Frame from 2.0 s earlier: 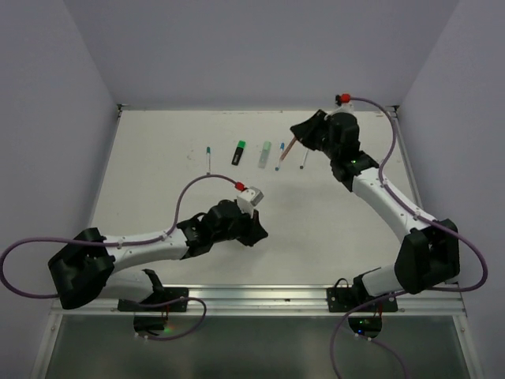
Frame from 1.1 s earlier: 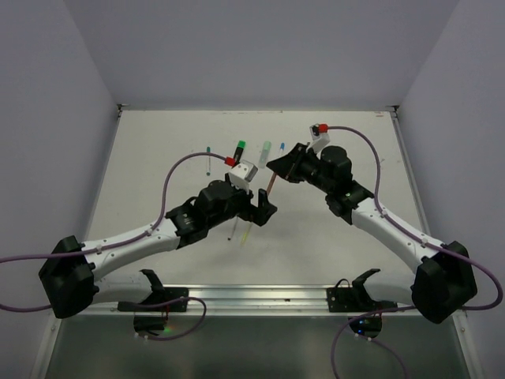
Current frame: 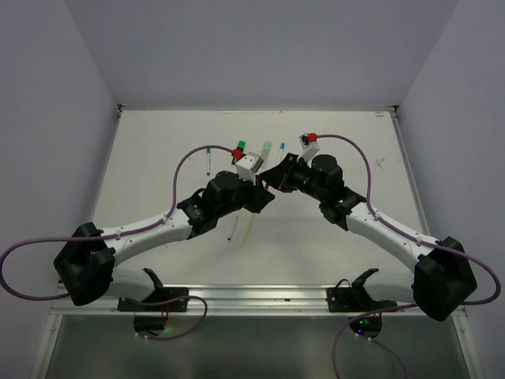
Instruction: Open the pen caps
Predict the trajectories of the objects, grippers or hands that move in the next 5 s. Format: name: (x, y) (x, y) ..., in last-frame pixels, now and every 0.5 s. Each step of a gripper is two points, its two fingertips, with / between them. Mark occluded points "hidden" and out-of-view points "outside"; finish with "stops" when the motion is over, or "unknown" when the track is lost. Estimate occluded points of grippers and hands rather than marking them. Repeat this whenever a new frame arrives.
orange highlighter pen: (265, 190) (260, 192) (259, 225) stops
robot's left gripper: (272, 194)/(273, 195) (268, 197)/(270, 198) (261, 236)/(262, 237) (263, 228)/(265, 229) (257, 228)/(259, 228) (256, 226)/(260, 227) (254, 225)/(259, 227) (250, 217)/(260, 219) (224, 197)/(248, 199) (201, 200)/(227, 201) (203, 207)/(228, 208)
robot's right gripper: (260, 175)/(262, 175) (255, 175)/(258, 175) (276, 108)/(278, 109) (277, 156)/(279, 156) (279, 183)/(281, 183) (274, 194)/(276, 195) (267, 202)/(269, 203) (263, 201)/(267, 203) (268, 202)/(277, 205) (301, 164)/(316, 170) (302, 154)/(309, 156)

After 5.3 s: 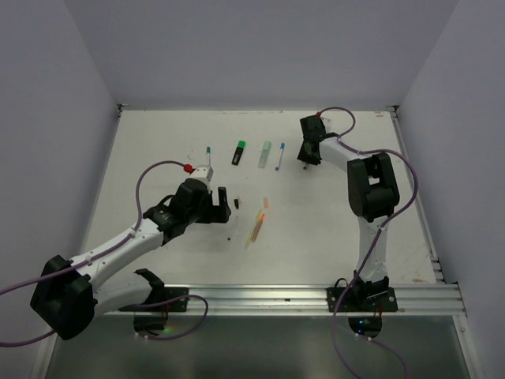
white pen with dark green ends: (306, 156) (297, 171) (277, 185) (252, 193) (249, 194) (246, 194) (250, 202) (252, 206) (252, 209) (255, 207) (259, 202)
dark green pen cap: hidden hidden (275, 171) (249, 178) (246, 179) (245, 179) hidden hidden hidden hidden hidden
robot's left gripper: (204, 210)/(229, 211) (212, 208)/(236, 209) (234, 198)/(254, 197) (243, 192)/(257, 188) (250, 194)/(254, 192) (248, 194)/(250, 194) (254, 204)/(256, 205) (255, 207)/(257, 208) (255, 208)/(260, 212) (258, 210)/(259, 211) (264, 206)/(265, 207)
robot's right gripper: (304, 160)/(309, 162) (308, 169)/(309, 169) (273, 192)/(274, 192) (252, 200)/(253, 200) (250, 201)/(251, 201) (249, 203)/(258, 201) (249, 190)/(262, 187) (250, 187)/(254, 187) (248, 189)/(250, 189) (250, 188)/(252, 188) (256, 180)/(258, 180)

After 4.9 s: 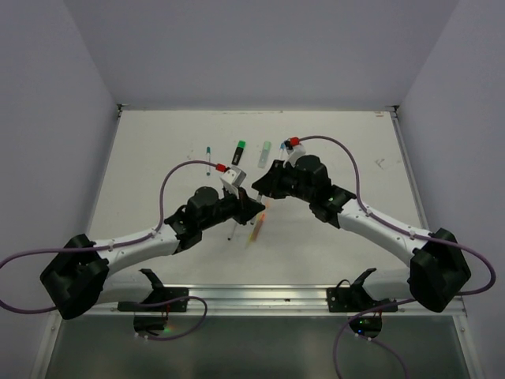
white pen with dark green ends: (257, 205) (263, 193) (252, 246) (259, 231) (266, 219) (270, 214) (271, 212) (271, 209) (270, 212) (264, 230) (265, 230)
dark green pen cap: hidden (267, 178) (263, 234) (268, 218) (273, 204) (277, 199) (278, 198) (279, 185) (279, 173) hidden hidden
robot's left gripper: (263, 207)/(264, 208) (267, 196)/(268, 197) (256, 249)/(257, 250) (262, 235)/(262, 235) (272, 217)/(273, 218) (275, 212)/(276, 213) (275, 212)/(276, 212) (277, 208)/(277, 208) (272, 228)/(273, 229) (273, 229)/(274, 229) (271, 223)/(272, 224)
robot's right gripper: (255, 182)/(257, 182) (262, 166)/(264, 166) (316, 86)/(316, 86) (288, 155)/(296, 159) (270, 188)/(281, 190) (269, 192)/(276, 193) (270, 192)/(271, 192) (271, 184)/(273, 185) (297, 115)/(299, 116) (301, 128)/(304, 128) (299, 176)/(301, 177)

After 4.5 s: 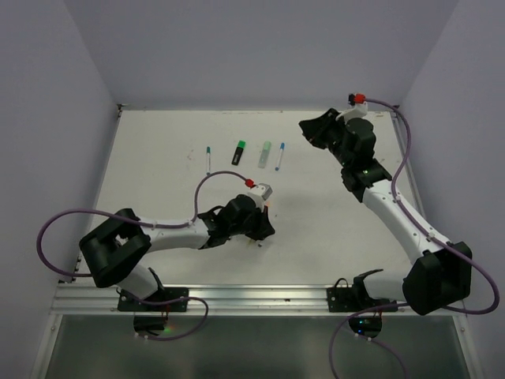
translucent orange cap: (266, 203) hidden hidden hidden hidden (258, 201) (250, 201) (245, 201) (245, 201) hidden hidden
white pen with blue ends: (279, 156) (279, 156) (279, 156) (279, 156) (279, 156) (279, 156) (279, 156) (279, 156) hidden (286, 178) (283, 180)
blue pen cap: (282, 146) (282, 146) (282, 146) (282, 146) (282, 146) (282, 146) hidden hidden hidden (284, 164) (280, 166)
robot's left gripper: (272, 230)/(273, 230) (271, 223)/(272, 223) (267, 227)/(270, 227) (266, 226)/(271, 228) (258, 211)/(271, 213) (224, 208)/(245, 209) (215, 214)/(239, 215) (208, 218)/(234, 219) (210, 218)/(236, 218) (237, 200)/(260, 200) (266, 186)/(281, 185)
robot's right gripper: (302, 123)/(304, 124) (299, 174)/(302, 175) (290, 185)/(292, 186) (279, 200)/(281, 201) (273, 202)/(275, 203) (271, 199)/(276, 202) (278, 164)/(291, 167) (277, 162)/(287, 164) (286, 171)/(288, 171) (292, 188)/(293, 188) (283, 194)/(284, 194)

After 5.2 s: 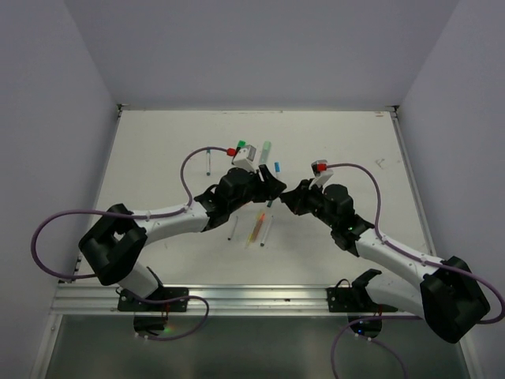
white pen with blue ends: (280, 182) (280, 182) (271, 189) (270, 201) (270, 202) (271, 198) (273, 185) (264, 223) (268, 229) (273, 233) (273, 233)
robot's left gripper: (273, 186)/(285, 185) (282, 183)/(284, 183) (272, 191)/(274, 191) (271, 204)/(272, 205) (271, 203)/(273, 205) (273, 202)/(275, 203) (274, 191)/(276, 192) (266, 244)/(268, 245) (272, 232)/(274, 233) stops
robot's right gripper: (281, 195)/(282, 195) (280, 195)/(282, 194) (273, 191)/(287, 188) (266, 181)/(279, 181) (268, 184)/(270, 184) (270, 178)/(272, 178) (271, 163)/(273, 164) (307, 85)/(309, 86) (300, 133)/(302, 134) (296, 175)/(298, 175) (282, 196)/(284, 197)

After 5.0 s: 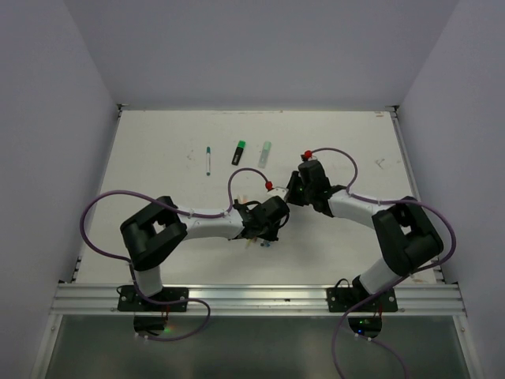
pale green highlighter: (264, 155) (264, 155) (264, 155) (264, 155) (264, 155) (264, 155) hidden (257, 177) (249, 182) (244, 185) (242, 186)
robot's left gripper: (272, 232)/(275, 233) (271, 231)/(276, 233) (268, 230)/(274, 232) (266, 212)/(276, 214) (210, 195)/(237, 193) (196, 208)/(221, 205) (201, 207)/(226, 205) (224, 194)/(243, 191) (239, 191)/(253, 188) (246, 187)/(250, 185) (246, 186)/(248, 186)
robot's right gripper: (282, 196)/(284, 197) (281, 201)/(283, 202) (279, 201)/(283, 202) (280, 196)/(293, 199) (266, 159)/(285, 161) (257, 160)/(275, 160) (269, 168)/(274, 168) (265, 184)/(270, 183) (250, 195)/(255, 193) (247, 199)/(251, 197) (246, 200)/(258, 195)

